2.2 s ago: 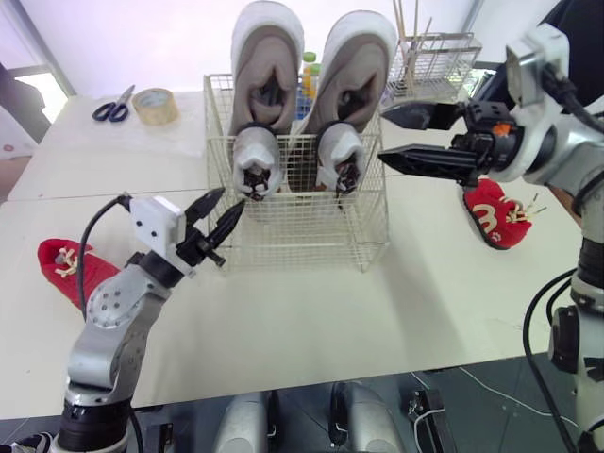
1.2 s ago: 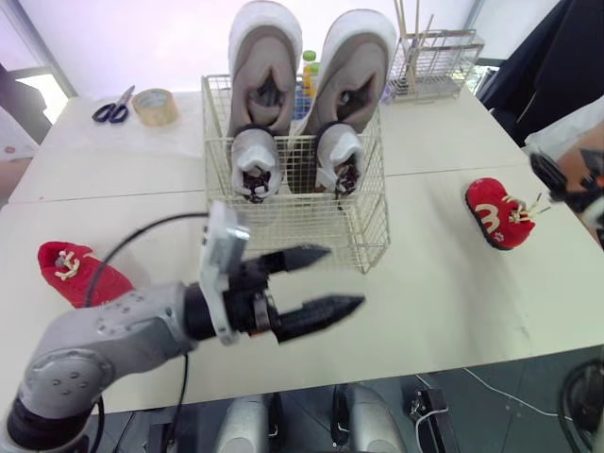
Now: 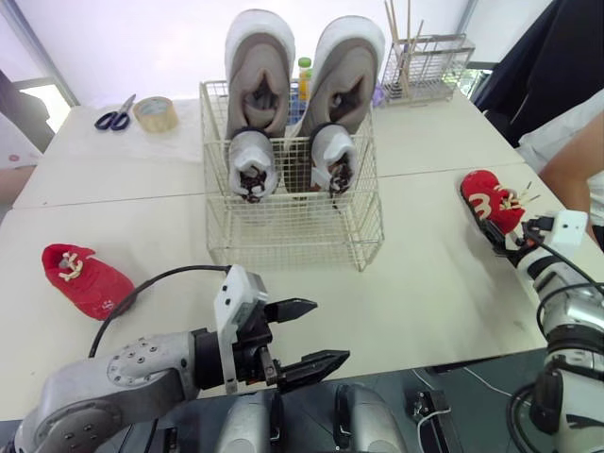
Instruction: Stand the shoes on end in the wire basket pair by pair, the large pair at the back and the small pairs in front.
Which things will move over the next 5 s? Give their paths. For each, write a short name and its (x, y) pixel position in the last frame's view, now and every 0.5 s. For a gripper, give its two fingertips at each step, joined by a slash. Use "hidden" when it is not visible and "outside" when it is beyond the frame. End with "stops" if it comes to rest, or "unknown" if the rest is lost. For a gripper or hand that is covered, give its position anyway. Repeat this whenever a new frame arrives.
small red shoe: (492, 202) (482, 196) hidden (299, 186) (294, 232) (292, 220) (282, 170) (267, 100) (278, 91) (297, 91) (330, 121)
small red shoe: (87, 282) (82, 286) (70, 293) (73, 290) (70, 292) (73, 290) (75, 288) (78, 285) (81, 282) (81, 282) (77, 285)
small white shoe: (333, 161) (329, 161) (318, 162) (320, 161) (317, 161) (320, 160) stops
left gripper: (318, 305)/(350, 353) (303, 301)/(335, 345) (205, 226)/(227, 248) (154, 211)/(160, 235) (233, 218)/(223, 257) (248, 220)/(243, 255) (235, 203)/(240, 217) (235, 159)/(242, 156) (250, 154)/(257, 148) (252, 159)/(265, 162) (232, 195)/(243, 211)
right gripper: (471, 207)/(506, 200) (473, 203)/(494, 193) outside (345, 125)/(354, 178) (314, 165)/(350, 204) (328, 141)/(358, 191) (361, 74)/(376, 145) (342, 74)/(342, 84) (332, 84)/(328, 62) (339, 76)/(339, 55) (359, 103)/(360, 106)

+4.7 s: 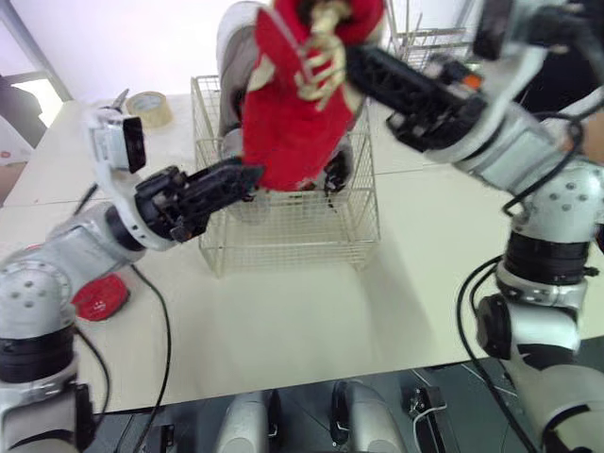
small red shoe: (304, 87) (347, 143) (335, 191) (326, 214) (301, 220) (295, 220) (298, 218) (299, 218) (306, 219) (326, 216) (336, 216)
left gripper: (248, 160)/(265, 170) (221, 218)/(228, 239) (219, 218)/(228, 236) (213, 214)/(223, 230) (154, 186)/(170, 200) (169, 210)/(192, 236) (207, 221)/(233, 257) (230, 224)/(258, 263) (237, 224)/(264, 261) (250, 224)/(274, 257) (253, 222)/(277, 255)
right gripper: (343, 66)/(346, 52) (370, 127)/(369, 143) (351, 172)/(353, 188) (364, 157)/(366, 189) (389, 104)/(399, 150) (319, 159)/(324, 213) (308, 186)/(296, 234) (310, 194)/(295, 225) (315, 193)/(308, 206) (340, 189)/(331, 202) (368, 191)/(345, 208)

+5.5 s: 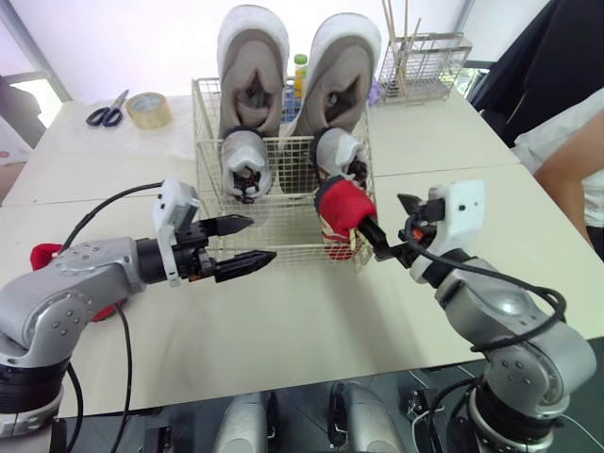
small red shoe: (343, 216) (317, 221) (307, 223) (306, 223) (304, 223) (304, 224) (304, 223) (306, 223) (308, 224) stops
small red shoe: (80, 282) (79, 283) (75, 286) (72, 288) (72, 286) (58, 224) (92, 145) (178, 168) (226, 190) (234, 208) (242, 226)
left gripper: (254, 221)/(277, 254) (254, 221)/(276, 253) (171, 209)/(197, 233) (62, 263)/(79, 272) (37, 282)/(52, 286) (31, 203)/(47, 208) (64, 124)/(78, 125) (149, 149)/(172, 157) (195, 172)/(225, 191) (209, 193)/(239, 218) (224, 213)/(254, 244)
right gripper: (397, 194)/(357, 216) (400, 217)/(373, 249) (379, 165)/(387, 212) (344, 197)/(396, 268) (326, 236)/(388, 314) (331, 210)/(375, 283) (337, 173)/(365, 238) (338, 160)/(361, 221) (341, 153)/(360, 213) (342, 160)/(360, 220) (342, 168)/(360, 228)

